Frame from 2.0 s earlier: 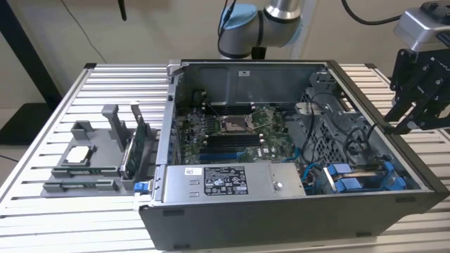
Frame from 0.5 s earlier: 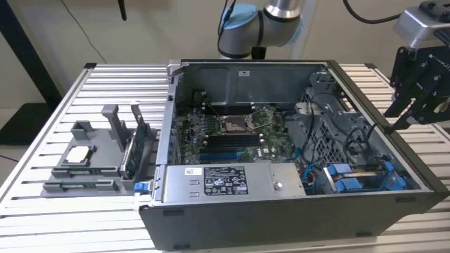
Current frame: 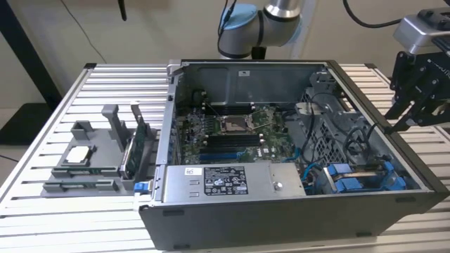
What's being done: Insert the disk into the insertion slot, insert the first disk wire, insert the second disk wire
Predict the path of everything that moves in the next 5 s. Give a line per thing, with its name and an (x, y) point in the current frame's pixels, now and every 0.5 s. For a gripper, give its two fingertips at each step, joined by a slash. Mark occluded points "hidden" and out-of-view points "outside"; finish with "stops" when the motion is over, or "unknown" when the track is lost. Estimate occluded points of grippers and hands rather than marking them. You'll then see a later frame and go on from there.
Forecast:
black disk cable: (370, 136) (370, 136) (370, 136) (370, 136) (369, 136) (369, 136) (368, 136) (368, 136) (368, 136) (364, 136) (358, 136)
gripper: (391, 118)/(399, 129) (391, 119)/(399, 130) (390, 121)/(398, 131) (389, 121)/(396, 132) (388, 124)/(392, 131) (386, 126)/(390, 131) (388, 127)/(390, 130) (388, 127)/(390, 129) (388, 127)/(390, 130) (380, 128)/(382, 131) (371, 128)/(373, 131)

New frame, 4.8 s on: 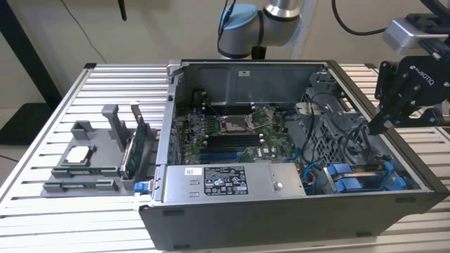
black disk cable: (361, 136) (355, 137) (351, 138) (349, 140) (349, 142) (349, 144) (349, 146) stops
gripper: (375, 128)/(377, 131) (367, 129)/(369, 131) (362, 131)/(364, 134) (362, 137)/(364, 140) (362, 143)/(364, 146) (360, 147)/(362, 150) (359, 149)/(361, 152) (361, 150)/(363, 153) (364, 150)/(366, 153) stops

